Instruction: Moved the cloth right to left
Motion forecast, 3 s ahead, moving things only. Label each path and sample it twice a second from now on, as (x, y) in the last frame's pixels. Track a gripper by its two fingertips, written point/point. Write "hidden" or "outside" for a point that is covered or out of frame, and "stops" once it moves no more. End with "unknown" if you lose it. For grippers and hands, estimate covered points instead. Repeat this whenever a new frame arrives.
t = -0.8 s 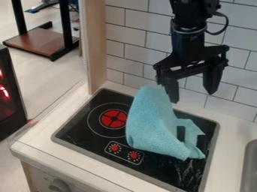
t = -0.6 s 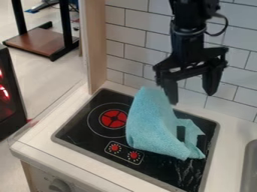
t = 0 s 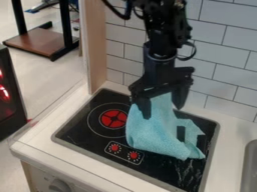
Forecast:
light blue cloth: (159, 127) (159, 130) (156, 129) (132, 118) (114, 113) (102, 124) (97, 128)
black robot gripper: (147, 119)/(179, 109) (145, 132)/(174, 120) (142, 134)/(168, 124) (119, 125)/(142, 116) (102, 121)/(122, 111) (87, 133)/(110, 121) (84, 136)/(108, 123)

